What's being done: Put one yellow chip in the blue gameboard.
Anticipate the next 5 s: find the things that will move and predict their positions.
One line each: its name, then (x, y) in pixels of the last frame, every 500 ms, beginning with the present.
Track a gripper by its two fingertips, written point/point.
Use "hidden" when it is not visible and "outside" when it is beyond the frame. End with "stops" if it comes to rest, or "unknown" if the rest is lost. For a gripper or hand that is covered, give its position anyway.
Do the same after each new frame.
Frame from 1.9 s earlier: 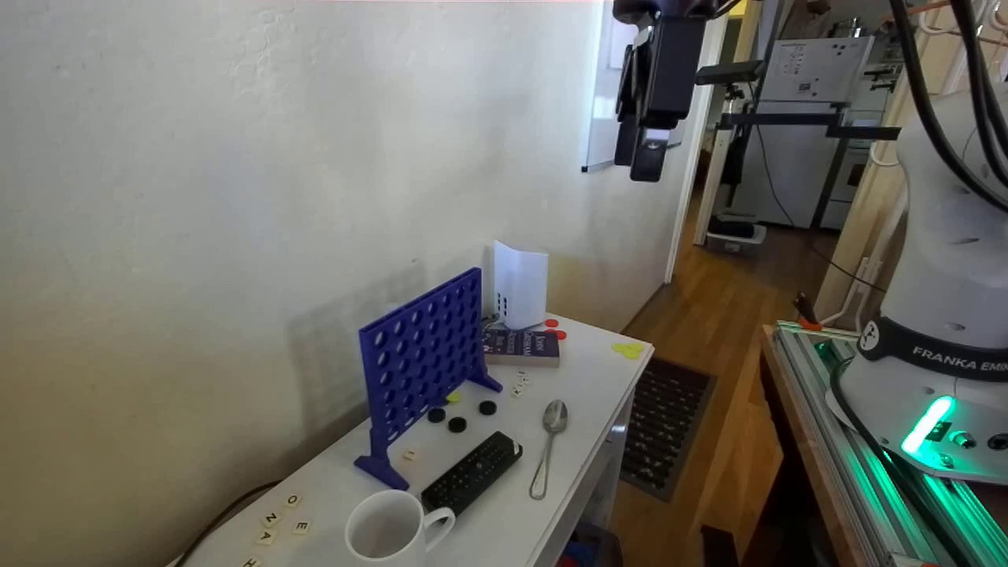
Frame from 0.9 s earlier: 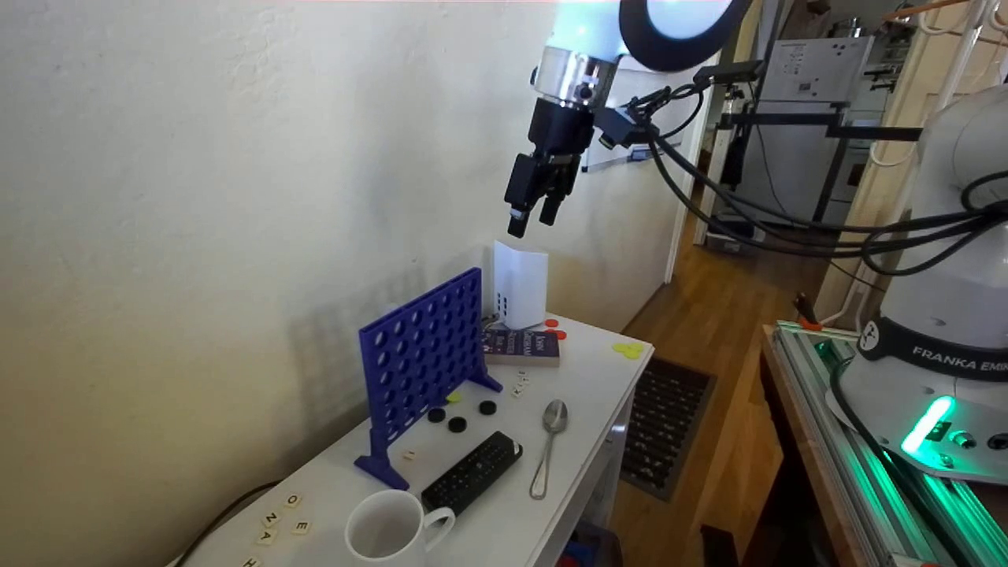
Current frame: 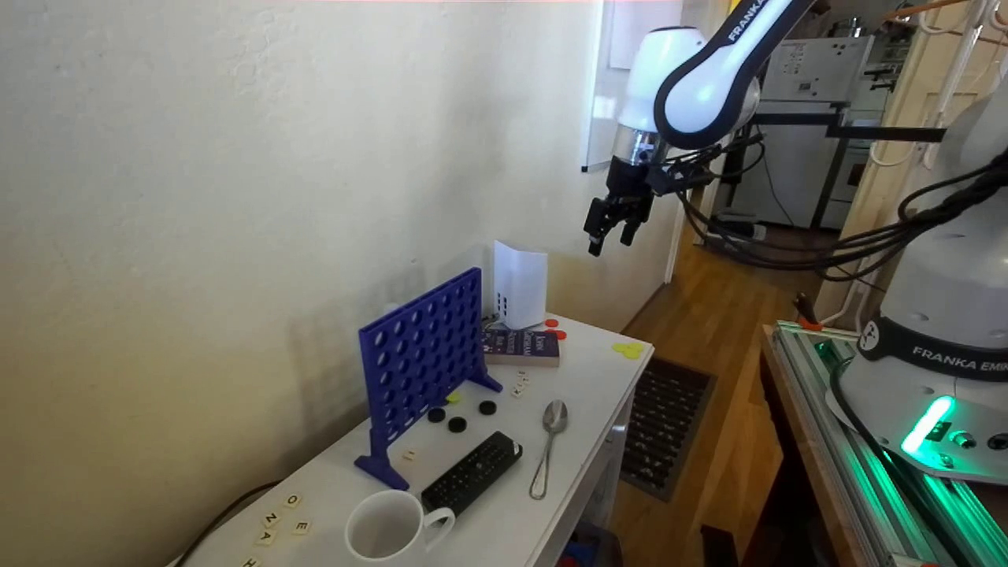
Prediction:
gripper: (623, 245)/(594, 254) (630, 258)/(600, 267) (632, 266)/(602, 276) (627, 286)/(601, 297) (634, 308)/(612, 320) (631, 308)/(609, 321) (632, 320)/(610, 333) (626, 330)/(605, 342) stops

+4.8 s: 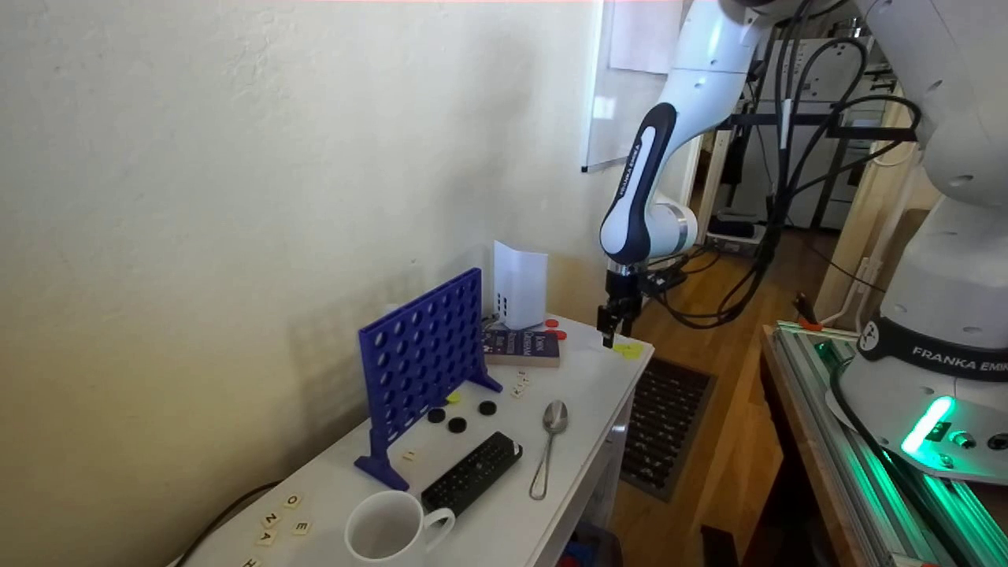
yellow chip: (621, 348) (621, 348) (621, 348) (621, 348) (621, 349) (610, 341) (576, 315) (530, 277) (494, 248) stops
gripper: (625, 336)/(609, 347) (624, 338)/(608, 349) (625, 339)/(609, 350) (624, 341)/(611, 351) (621, 343)/(614, 350) (614, 342)/(607, 349) (576, 312)/(571, 321) (514, 265)/(508, 275) (487, 229)/(481, 238) (487, 233)/(481, 242) (491, 243)/(486, 251)

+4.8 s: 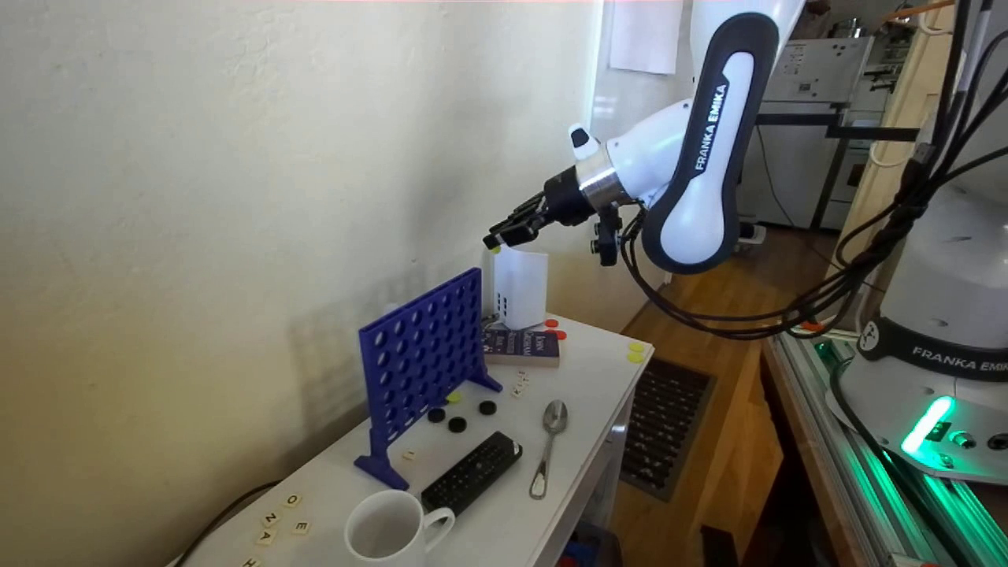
yellow chip: (495, 249) (493, 259) (489, 259) (460, 246) (463, 253) (466, 260) (468, 266) (469, 267) (464, 262) (455, 246) (463, 224)
gripper: (491, 237)/(485, 245) (489, 246)/(484, 254) (487, 247)/(482, 255) (456, 232)/(450, 239) (454, 230)/(446, 236) (462, 244)/(454, 249) (468, 257)/(461, 262) (468, 258)/(460, 263) (462, 253)/(453, 257) (454, 240)/(445, 243) (462, 209)/(453, 210)

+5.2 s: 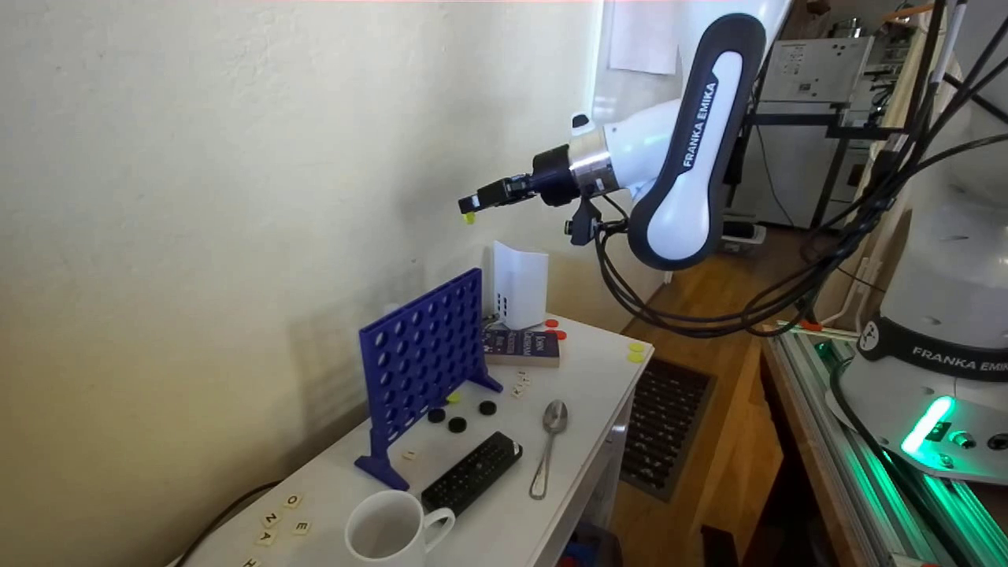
yellow chip: (469, 217) (462, 208) (468, 233) (477, 262) (473, 268) (476, 264) (475, 256) (466, 254) (462, 259) stops
gripper: (468, 207)/(460, 208) (461, 197)/(453, 197) (466, 223)/(458, 224) (476, 255)/(469, 256) (472, 259)/(465, 260) (475, 257)/(468, 258) (474, 248)/(469, 248) (464, 246)/(458, 246) (462, 248)/(455, 248) (462, 255)/(455, 256) (462, 257)/(455, 257)

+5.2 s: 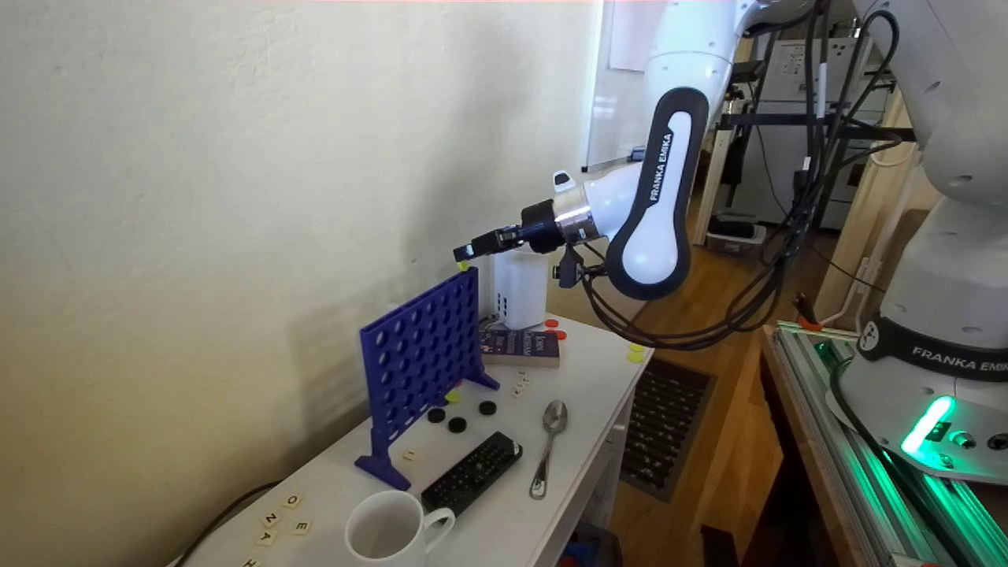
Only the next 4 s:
yellow chip: (461, 265) (464, 268) (466, 301) (468, 336) (469, 367) stops
gripper: (462, 256)/(455, 257) (463, 259)/(457, 260) (464, 259)/(457, 260) (470, 263)/(458, 264) (469, 256)/(451, 257) (458, 205)/(433, 210) (480, 155)/(449, 163) (459, 158)/(424, 148) (571, 150)/(535, 141)

